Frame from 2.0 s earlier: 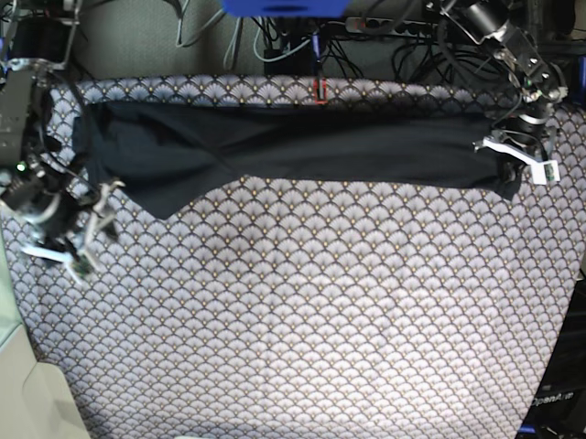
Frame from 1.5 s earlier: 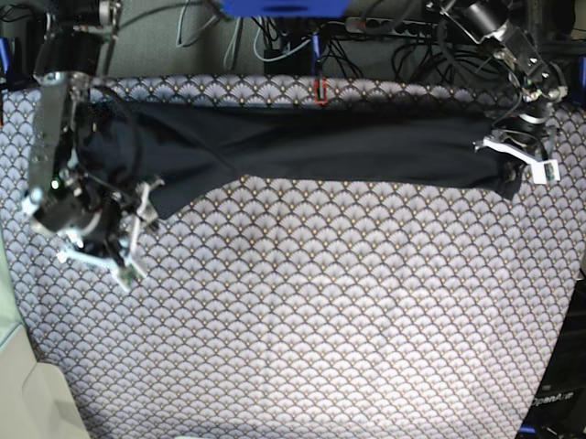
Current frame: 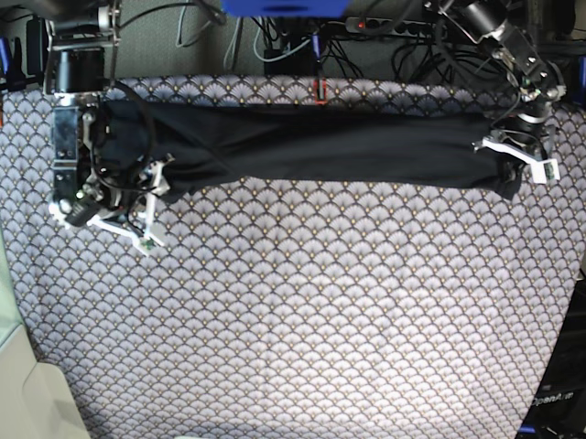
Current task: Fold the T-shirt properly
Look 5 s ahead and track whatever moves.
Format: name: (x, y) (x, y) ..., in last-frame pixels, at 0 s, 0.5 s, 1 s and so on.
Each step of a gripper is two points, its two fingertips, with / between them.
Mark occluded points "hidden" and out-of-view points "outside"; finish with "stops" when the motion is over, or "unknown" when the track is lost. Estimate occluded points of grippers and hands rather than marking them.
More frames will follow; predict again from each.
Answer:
robot's left gripper: (509, 170)/(506, 171) (510, 168)/(507, 169) (510, 168)/(507, 169) (511, 167)/(508, 168) (511, 166)/(508, 167) (511, 166)/(508, 167) (511, 167)/(508, 167) (511, 166)/(508, 167) (513, 164)/(510, 165) (535, 161)/(520, 165) (519, 155)/(502, 158)
robot's right gripper: (167, 183)/(146, 198) (174, 199)/(171, 202) (165, 162)/(161, 166) (176, 115)/(173, 119) (133, 152)/(130, 155) (127, 150)/(124, 153) (136, 122)/(132, 126) (132, 134)/(128, 137) (126, 133)/(111, 144) stops

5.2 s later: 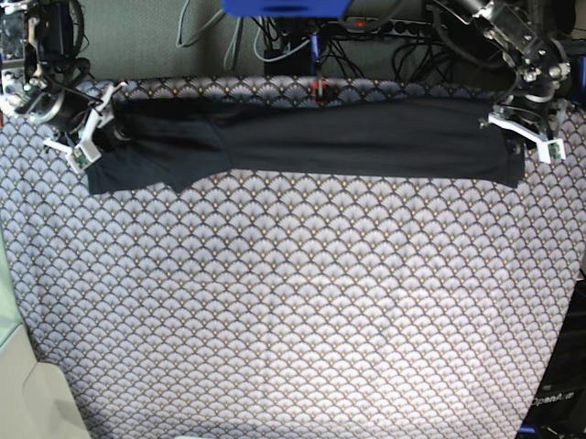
black T-shirt: (296, 141) (297, 141) (297, 141) (297, 142) (298, 143) (299, 144) (271, 141) (250, 142) stops
robot's left gripper: (526, 149)/(510, 152) (555, 140)/(515, 153) (538, 131)/(501, 144) (533, 136)/(498, 150) (513, 146)/(510, 147) (521, 168)/(517, 168) (399, 159)/(395, 157) (301, 153)/(297, 150) (280, 161)/(277, 157) (283, 163)/(273, 153) (254, 151)/(233, 121)

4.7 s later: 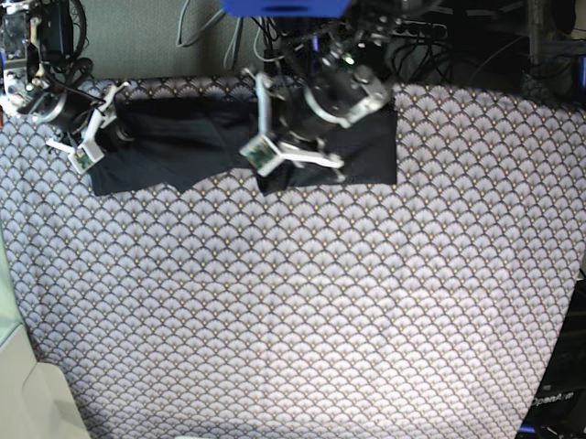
robot's left gripper: (255, 152)/(245, 141) (274, 168)/(254, 144) (332, 158)/(332, 158) (329, 142)/(329, 141) (329, 148)/(329, 148) stops
robot's right gripper: (134, 132)/(119, 144) (134, 133)/(119, 144) (131, 133)/(116, 145) (83, 162)/(63, 177) (82, 165)/(56, 171) (82, 157)/(60, 156) (92, 162)/(71, 161) (115, 158)/(94, 158) (123, 156)/(102, 157) (138, 134)/(116, 139) (138, 133)/(126, 135)

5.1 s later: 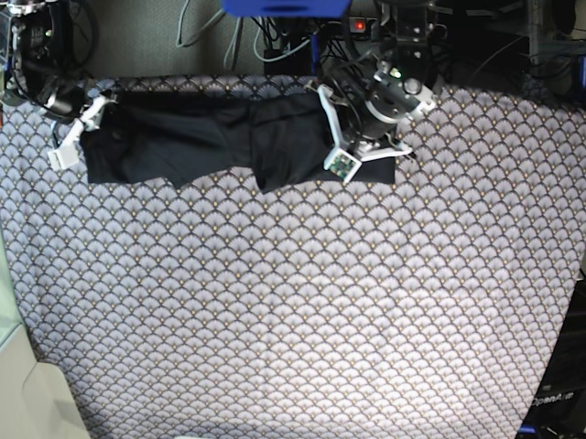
black T-shirt: (241, 139) (241, 139) (242, 139) (248, 141) (260, 141) (278, 141) (296, 142) (313, 141) (328, 139) stops
robot's left gripper: (330, 148)/(330, 148) (335, 174)/(335, 174) (371, 141)/(371, 141) (374, 143)/(374, 143) (416, 150)/(416, 150) (479, 117)/(479, 117) (475, 120)/(474, 120) stops
robot's right gripper: (135, 130)/(129, 132) (134, 130)/(130, 131) (133, 132)/(129, 133) (141, 140)/(137, 142) (172, 138)/(168, 141) (203, 143)/(199, 146) (262, 133)/(258, 138) (301, 140)/(298, 145) (354, 125)/(352, 130) (349, 135)/(346, 140) (354, 127)/(344, 144)

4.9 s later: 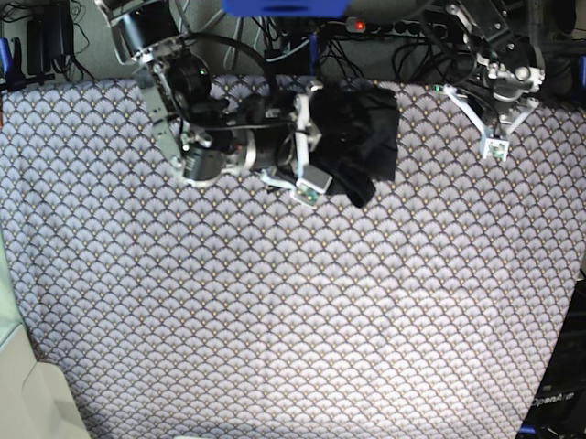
robot's left gripper: (474, 120)/(474, 120) (473, 120)/(473, 120) (479, 124)/(479, 124) (501, 175)/(501, 175) (470, 181)/(470, 181) (453, 176)/(452, 176) (453, 176)/(453, 176) (460, 172)/(460, 172) (459, 163)/(459, 163) (459, 163)/(459, 163) (459, 149)/(459, 149)
robot's right gripper: (351, 133)/(346, 140) (368, 111)/(350, 144) (361, 91)/(352, 117) (342, 104)/(342, 106) (302, 123)/(301, 124) (275, 151)/(275, 152) (274, 160)/(274, 162) (274, 160)/(274, 162) (274, 160)/(274, 162) (267, 169)/(267, 170) (268, 169)/(267, 170)

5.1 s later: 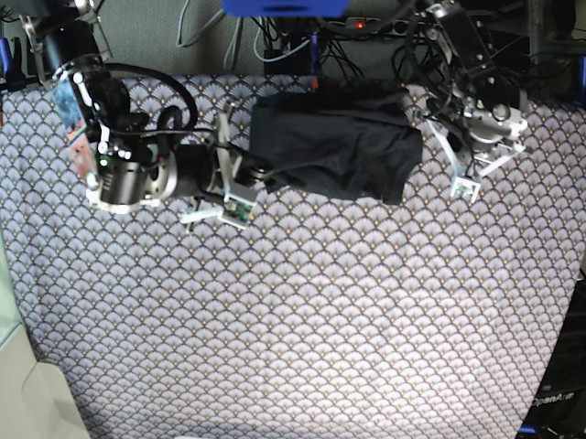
robot's right gripper: (267, 169)/(267, 170) (265, 161)/(265, 163) (264, 159)/(263, 160) (264, 158)/(263, 160) (264, 158)/(263, 160) (264, 158)/(263, 160) (264, 158)/(263, 160) (265, 158)/(264, 159) (265, 158)/(264, 159) (270, 160)/(269, 161) (313, 164)/(312, 166)

